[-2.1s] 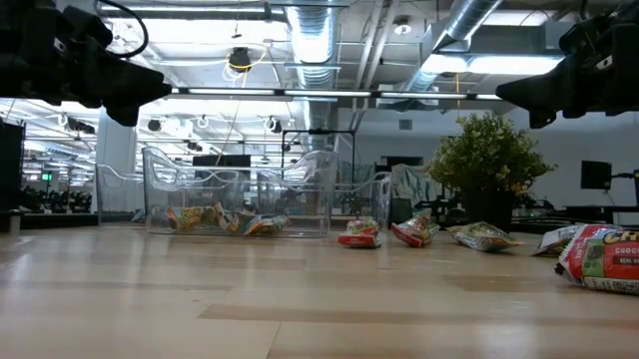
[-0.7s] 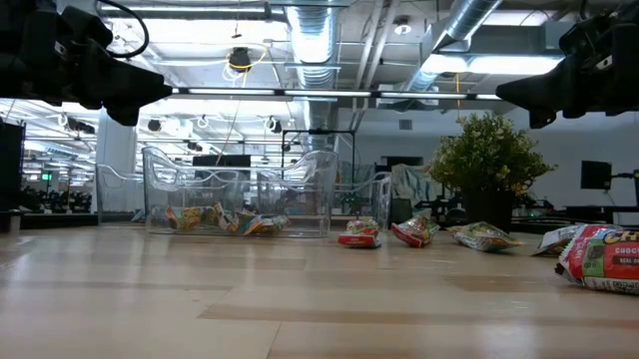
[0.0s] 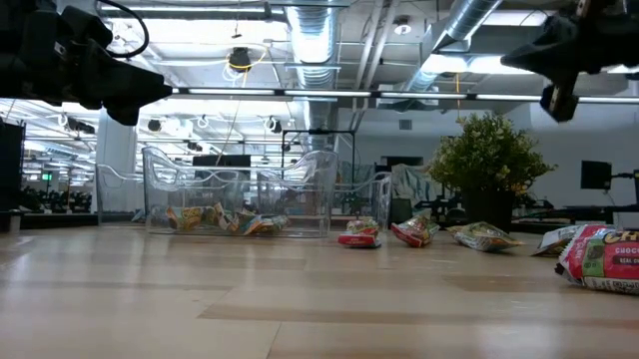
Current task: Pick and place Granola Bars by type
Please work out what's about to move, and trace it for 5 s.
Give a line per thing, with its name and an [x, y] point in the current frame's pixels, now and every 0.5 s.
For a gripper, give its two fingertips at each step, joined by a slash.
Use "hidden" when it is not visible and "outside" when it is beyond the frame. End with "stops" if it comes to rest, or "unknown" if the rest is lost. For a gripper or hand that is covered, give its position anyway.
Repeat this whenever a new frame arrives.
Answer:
white and orange granola bar: [574, 240] [574, 240] [574, 240] [574, 240] [574, 240] [574, 240] [575, 240] [572, 230] [540, 172] [485, 27] [453, 22]
blue and orange granola bar: [484, 237] [484, 237] [484, 237] [484, 237] [484, 237] [484, 237] [484, 237] [480, 237] [461, 235] stops
robot's right gripper: [501, 62]/[501, 62] [495, 45]/[492, 49] [558, 67]/[522, 77] [594, 150]/[551, 149] [599, 198]/[548, 191] [598, 239]/[548, 228] [597, 256]/[555, 247] [580, 252]/[568, 250] [556, 192]/[546, 191] [472, 13]/[466, 19] outside

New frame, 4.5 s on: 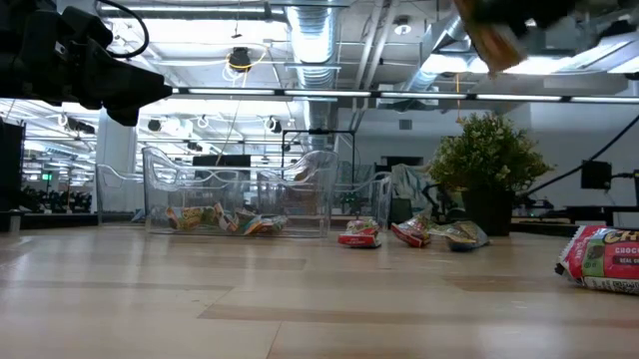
white and orange granola bar: [485, 27] [453, 22] [420, 17] [371, 16] [316, 27] [289, 39] [291, 48] [294, 57] [296, 59] [303, 70] [305, 83]
robot's right gripper: [472, 13]/[466, 19] outside outside [360, 23]/[360, 27] [295, 44]/[297, 47] [284, 46]/[286, 49] [292, 66]/[292, 66] [293, 68]/[292, 66] [292, 66]/[294, 69] [298, 77]/[301, 82] [299, 79]/[303, 84]

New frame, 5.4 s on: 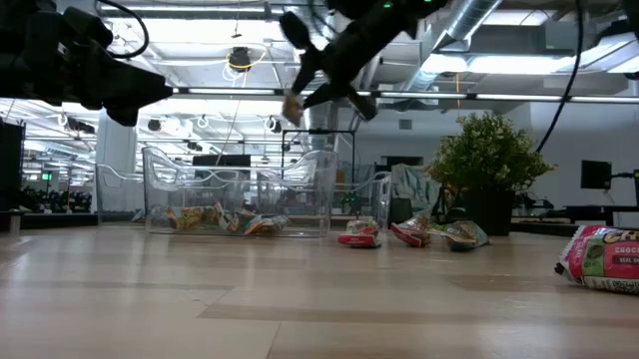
white and orange granola bar: [293, 109] [279, 139] [274, 165] [272, 190] [269, 210] [262, 209] [257, 209] stops
clear plastic bin: [240, 194] [240, 194] [240, 194] [240, 194] [238, 194] [231, 194] stops
yellow and orange granola bar: [193, 217] [193, 217] [193, 217] [193, 217] [191, 217] [183, 217] [178, 217] stops
teal and orange granola bar: [256, 223] [256, 223] [256, 223] [256, 223] [254, 223] [247, 223] [242, 223] stops
robot's right gripper: [282, 110]/[286, 114] [271, 144]/[276, 147] [269, 170]/[275, 173] [268, 178]/[273, 180] [264, 175]/[277, 182] [236, 154]/[248, 163] [228, 134]/[241, 144] [275, 85]/[287, 94] [367, 56]/[377, 61] [409, 32]/[417, 35] outside/[428, 5]

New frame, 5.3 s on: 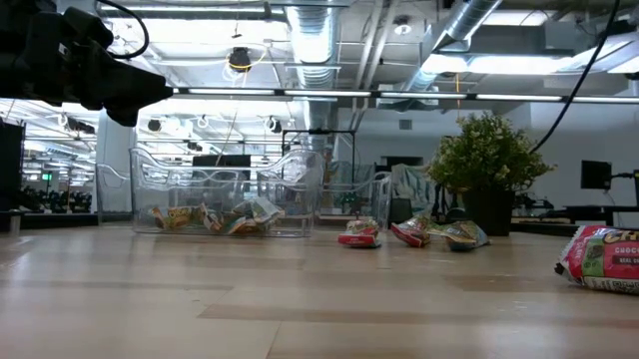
blue and orange granola bar: [461, 235] [461, 235] [461, 235] [461, 235] [461, 235] [460, 235] [454, 235] [436, 203] [415, 163] [379, 83] [346, 10]
robot's right gripper: [472, 3]/[455, 9] [507, 49]/[485, 51] [497, 141]/[475, 138] [493, 200]/[470, 194] [499, 223]/[456, 207] [479, 253]/[444, 238] [471, 255]/[453, 248] [461, 242]/[453, 239] [422, 178]/[415, 178] [346, 46]/[343, 51] outside

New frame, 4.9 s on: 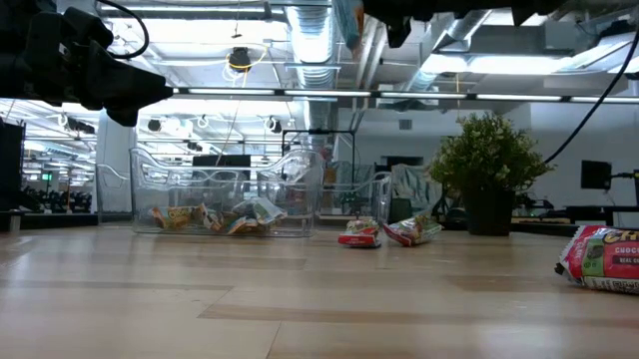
white and orange granola bar: [257, 209] [257, 209] [257, 209] [257, 209] [257, 209] [257, 209] [257, 209] [257, 209] [257, 209] [263, 211] [294, 218]
blue and orange granola bar: [346, 10] [344, 12] [345, 22] [342, 30] [342, 29] [327, 66] [285, 98] [284, 137] [304, 163] [300, 172] [277, 201]
clear plastic bin: [227, 194] [227, 194] [227, 194] [227, 194] [227, 194] [227, 194] [227, 194] [227, 194] [227, 194] [231, 194] [256, 194]
yellow and orange granola bar: [178, 217] [178, 217] [178, 217] [178, 217] [178, 217] [178, 217] [178, 217] [178, 217] [178, 217] [181, 217] [197, 217]
teal and orange granola bar: [242, 223] [242, 223] [242, 223] [242, 223] [242, 223] [242, 223] [242, 223] [242, 223] [242, 223] [245, 224] [262, 224]
robot's right gripper: outside outside/[336, 1] [336, 22]/[337, 29] [332, 24]/[334, 32] [332, 25]/[334, 33] [318, 62]/[322, 69] [279, 93]/[284, 98] [282, 142]/[288, 146] [299, 157]/[306, 160] [303, 160]/[309, 163] [282, 175]/[289, 179]

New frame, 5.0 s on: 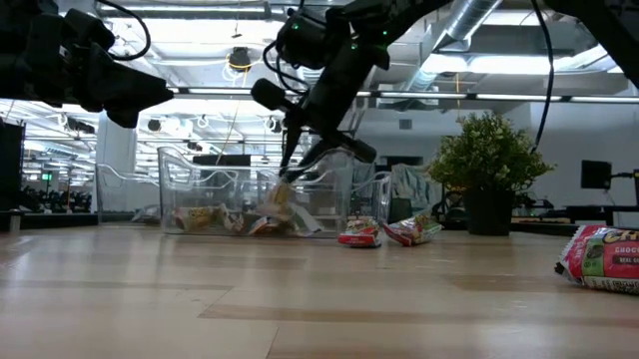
blue and orange granola bar: [277, 201] [255, 209] stops
robot's right gripper: [282, 175]/[289, 179] [280, 173]/[291, 179] [263, 117]/[274, 126] [258, 18]/[266, 35] outside outside outside outside outside outside outside

